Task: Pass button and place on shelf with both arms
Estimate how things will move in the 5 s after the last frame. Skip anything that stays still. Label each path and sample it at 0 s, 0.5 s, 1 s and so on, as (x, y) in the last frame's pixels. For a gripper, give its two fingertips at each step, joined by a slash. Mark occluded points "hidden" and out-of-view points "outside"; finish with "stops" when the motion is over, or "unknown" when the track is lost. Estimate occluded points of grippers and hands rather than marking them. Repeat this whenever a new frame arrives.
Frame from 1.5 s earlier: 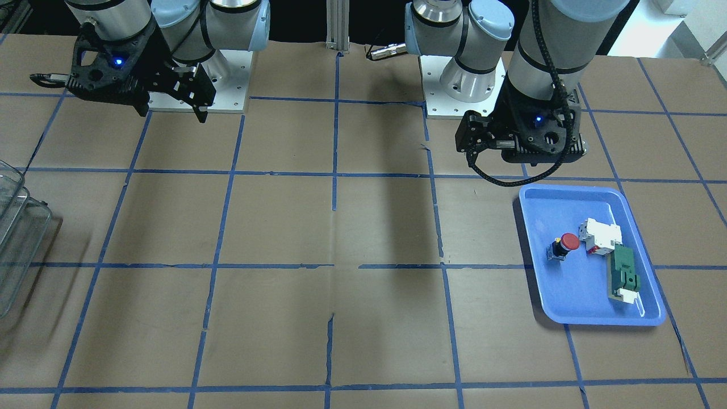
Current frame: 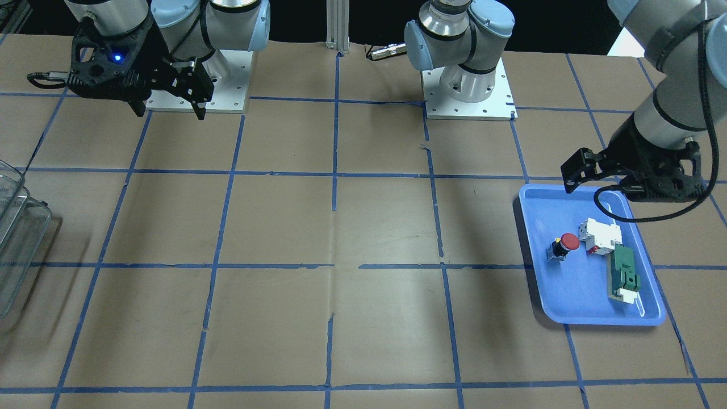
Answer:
red push button: (563, 245) (563, 245) (563, 245) (554, 245) (536, 244) (517, 243) (434, 235) (339, 218) (287, 196) (276, 184) (264, 173)
robot's left gripper: (617, 188)/(566, 188) (610, 224)/(565, 219) (588, 243)/(548, 234) (579, 246)/(544, 238) (572, 247)/(556, 243) (549, 245)/(533, 241) (441, 233)/(430, 235) (341, 209)/(331, 216) (302, 189)/(292, 200) (293, 178)/(284, 192) (276, 164)/(268, 177)
robot's right gripper: (200, 117)/(144, 114) (200, 114)/(144, 111) (194, 114)/(138, 111) (192, 117)/(136, 113) (193, 119)/(138, 114) (192, 120)/(138, 115) (162, 131)/(111, 123) (159, 145)/(129, 129) (177, 157)/(173, 129) (166, 182)/(175, 147) (186, 183)/(199, 145)

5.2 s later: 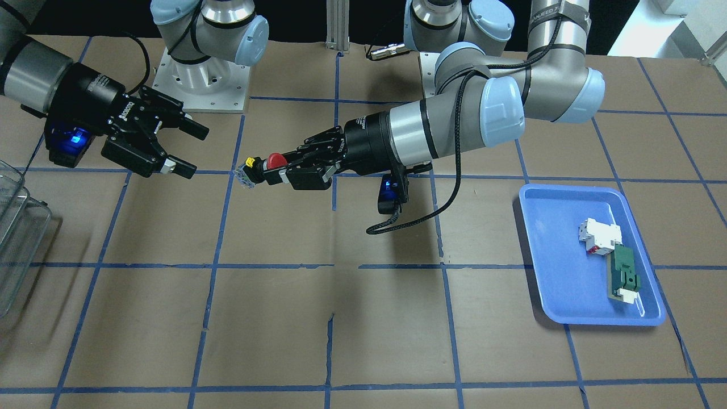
red push button: (260, 169) (257, 165) (253, 161) (249, 159) (246, 159) (246, 159) (245, 158) stops
robot's left gripper: (274, 164)/(266, 176) (270, 163)/(262, 176) (267, 158)/(259, 171) (262, 154)/(254, 167) (260, 155)/(253, 170) (258, 155)/(251, 171) (258, 154)/(251, 170) stops
robot's right gripper: (194, 175)/(206, 139) (207, 160)/(219, 125) (212, 162)/(224, 127) (212, 167)/(227, 131) (212, 173)/(227, 137) (226, 175)/(237, 137) (232, 174)/(242, 136) (228, 179)/(240, 141) (230, 180)/(242, 143) (233, 178)/(244, 145) (241, 170)/(246, 154)

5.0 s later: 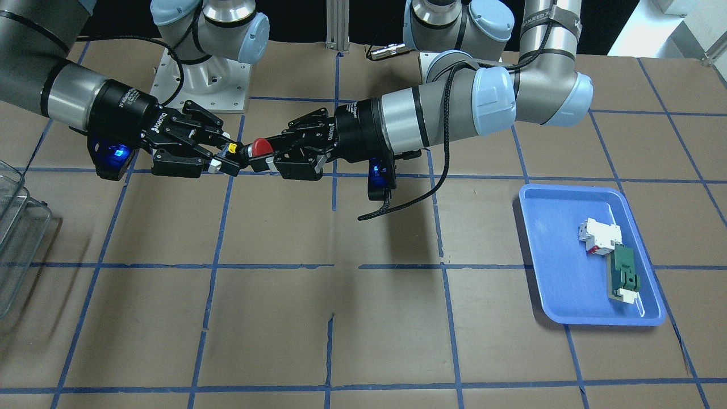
red push button: (244, 153) (238, 156) (231, 160) (163, 170) (90, 172) hidden hidden hidden hidden hidden hidden
robot's left gripper: (258, 149)/(251, 164) (259, 143)/(250, 163) (268, 129)/(252, 160) (287, 153)/(274, 181) (314, 188)/(298, 213) (338, 196)/(308, 211) (379, 174)/(335, 179) (427, 160)/(377, 152) (465, 155)/(413, 142) (492, 160)/(439, 148) (496, 159)/(442, 147)
robot's right gripper: (241, 170)/(246, 154) (241, 171)/(246, 155) (228, 177)/(234, 162) (167, 205)/(171, 192) (97, 188)/(86, 180) (1, 190)/outside outside outside outside outside outside

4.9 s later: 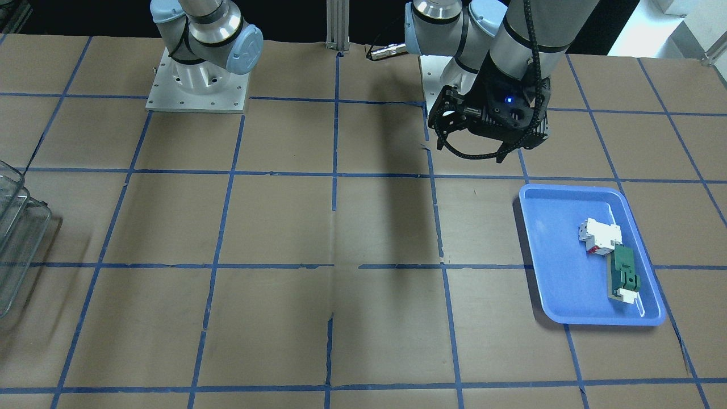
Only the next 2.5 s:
robot's right gripper: outside (116, 156)/(54, 153) (216, 147)/(160, 139) (193, 143)/(138, 134) (194, 136)/(139, 128) (196, 136)/(142, 128)

